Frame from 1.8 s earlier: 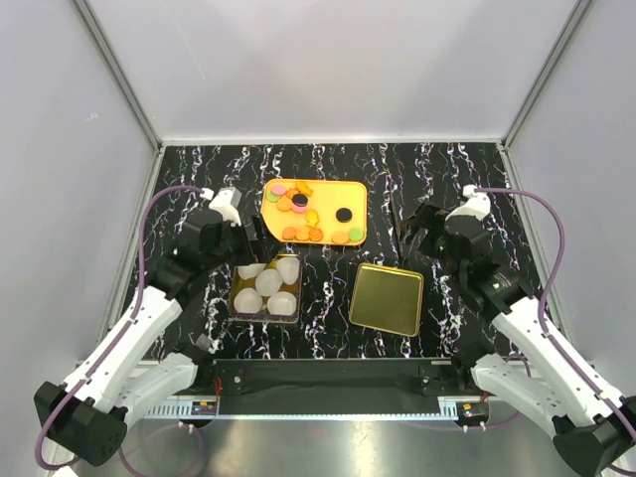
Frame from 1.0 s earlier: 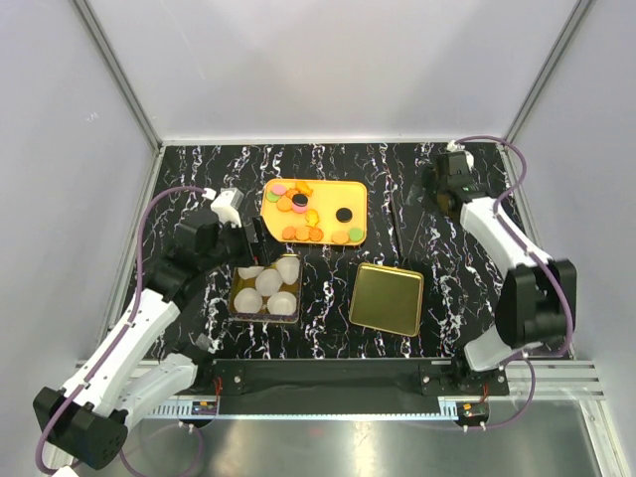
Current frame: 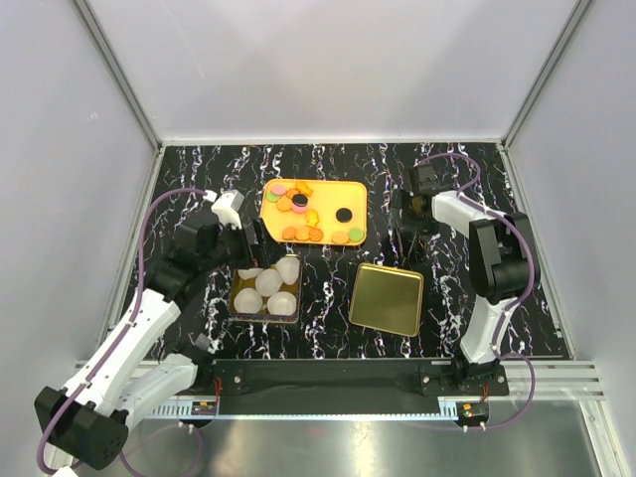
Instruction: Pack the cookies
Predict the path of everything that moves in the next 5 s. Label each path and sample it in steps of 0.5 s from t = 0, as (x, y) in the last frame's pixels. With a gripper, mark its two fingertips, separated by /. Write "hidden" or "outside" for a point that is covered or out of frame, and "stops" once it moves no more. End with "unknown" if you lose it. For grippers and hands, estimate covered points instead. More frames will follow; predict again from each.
metal tongs: (405, 231) (405, 231) (408, 224) (408, 208) (379, 210) (364, 218) (356, 225) (353, 226) (353, 224) (345, 216) (291, 255)
black sandwich cookie: (344, 215) (344, 215) (344, 215) (344, 215) (344, 215) (344, 215) (344, 215) (344, 214) (343, 211) (332, 201) (270, 237)
robot's left gripper: (257, 250)/(285, 250) (257, 251)/(285, 251) (257, 251)/(285, 251) (257, 251)/(285, 251) (252, 249)/(281, 249) (242, 246)/(273, 245) (240, 245)/(271, 244) (239, 245)/(270, 244) (239, 246)/(269, 245) (235, 244)/(266, 242) (204, 203)/(239, 196)
robot's right gripper: (393, 227)/(421, 232) (396, 230)/(420, 232) (402, 227)/(419, 229) (401, 208)/(419, 209) (375, 221)/(389, 219) (361, 232)/(378, 228) (355, 234)/(372, 230) (354, 234)/(367, 231) (354, 232)/(366, 229) (348, 225)/(360, 222) (292, 261)/(303, 255)

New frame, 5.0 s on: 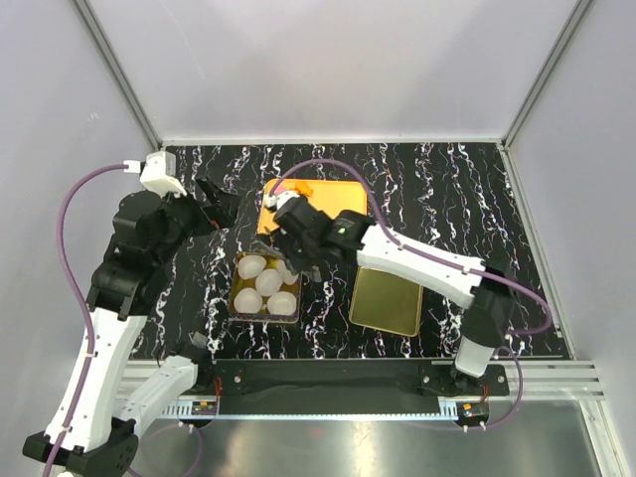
metal tongs: (287, 257) (277, 267) (268, 275) (267, 275) (266, 279) (265, 283) (263, 283) (273, 275) (279, 269) (312, 242) (327, 231)
black sandwich cookie: (265, 240) (254, 249) (245, 257) (245, 257) (244, 263) (242, 269) (242, 271) (246, 269) (250, 263) stops
robot's right gripper: (289, 265)/(300, 258) (276, 279)/(287, 271) (272, 282)/(283, 274) (270, 283)/(281, 275) (268, 292)/(279, 284) (268, 293)/(280, 283) (265, 293)/(279, 282) (274, 284)/(284, 276) (282, 278)/(293, 271) (307, 246)/(321, 240) (328, 238)/(345, 233)

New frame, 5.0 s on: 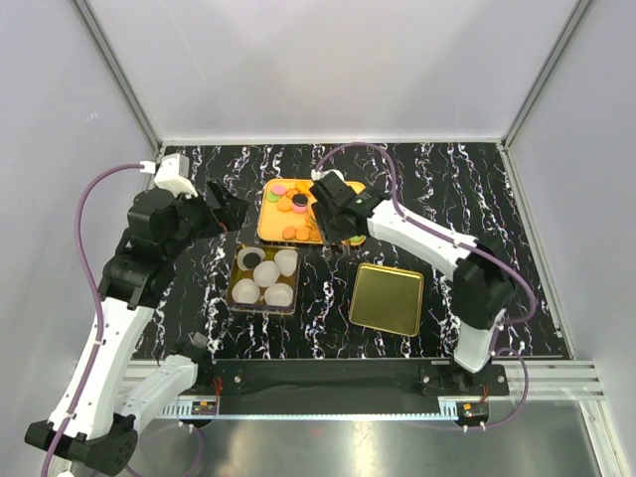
metal tongs: (327, 231) (323, 229) (322, 229) (326, 222) (323, 220) (316, 224) (306, 244) (308, 257) (308, 267) (304, 269) (303, 270)
orange fish-shaped cookie: (312, 218) (312, 218) (311, 218) (315, 211) (310, 207) (298, 207) (286, 229) (287, 244) (288, 255) (283, 258) (282, 264)
robot's right gripper: (328, 238)/(345, 233) (323, 237)/(340, 231) (323, 238)/(335, 234) (328, 232)/(339, 229) (330, 226)/(340, 223) (329, 216)/(340, 213) (310, 262)/(321, 256) (313, 273)/(323, 267) (310, 275)/(320, 269) (306, 276)/(316, 270) (304, 278)/(316, 270)

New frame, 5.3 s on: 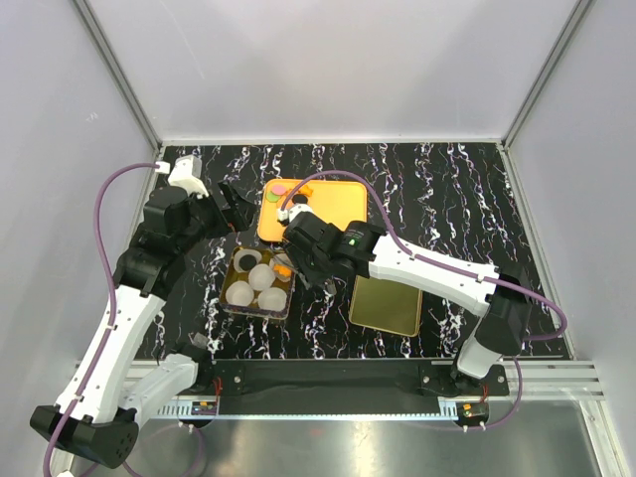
metal tongs: (303, 270) (320, 259) (337, 241) (334, 242) (333, 243) (335, 242) (336, 241) (339, 236) (337, 226) (300, 260) (290, 283)
orange swirl cookie: hidden hidden (316, 235) (316, 235) (317, 233) (319, 231) (321, 230) (325, 225) (319, 213) (275, 243) (263, 270)
robot's right gripper: (303, 278)/(317, 270) (333, 249)/(349, 243) (338, 249)/(353, 244) (332, 252)/(347, 246) (336, 249)/(349, 245) (336, 249)/(350, 245) (336, 250)/(349, 246) (341, 242)/(353, 238) (339, 232)/(350, 229) (300, 273)/(310, 266) (292, 292)/(301, 284)

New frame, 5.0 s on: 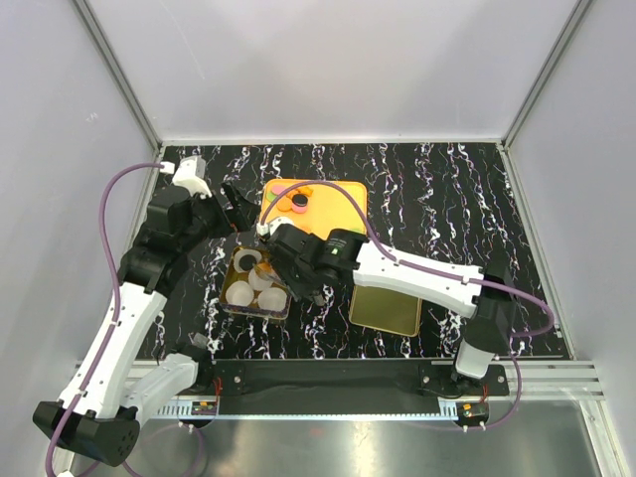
metal tongs: (290, 283) (288, 285) (295, 272) (323, 247) (353, 250) (354, 251) (354, 251) (354, 250) (354, 245) (350, 232) (327, 241)
round orange cookie: hidden hidden hidden hidden (340, 237) (340, 237) (340, 237) (340, 236) (339, 232) (335, 220) (305, 223)
robot's right gripper: (292, 291)/(302, 283) (290, 296)/(302, 287) (288, 291)/(304, 278) (337, 241)/(355, 234) (354, 257)/(372, 251) (352, 257)/(369, 252) (354, 261)/(370, 256) (354, 259)/(369, 254) (356, 255)/(368, 252) (352, 240)/(364, 237) (331, 246)/(344, 241)

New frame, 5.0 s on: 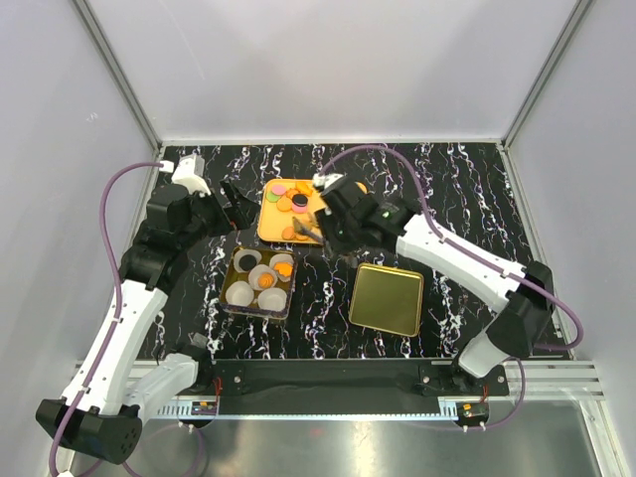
metal tongs: (325, 241) (279, 284) (271, 295) (264, 303) (265, 303) (291, 272) (341, 244) (361, 241) (363, 243) stops
round orange cookie: (303, 224) (253, 272) (245, 283) (239, 292) (240, 296) stops
robot's right gripper: (327, 249)/(339, 244) (281, 292)/(292, 284) (271, 306)/(282, 297) (267, 312)/(279, 301) (265, 314)/(280, 300) (280, 289)/(296, 277) (347, 245)/(364, 239) (361, 247)/(378, 243) (363, 251)/(380, 247) (362, 252)/(378, 248) (360, 254)/(375, 250)

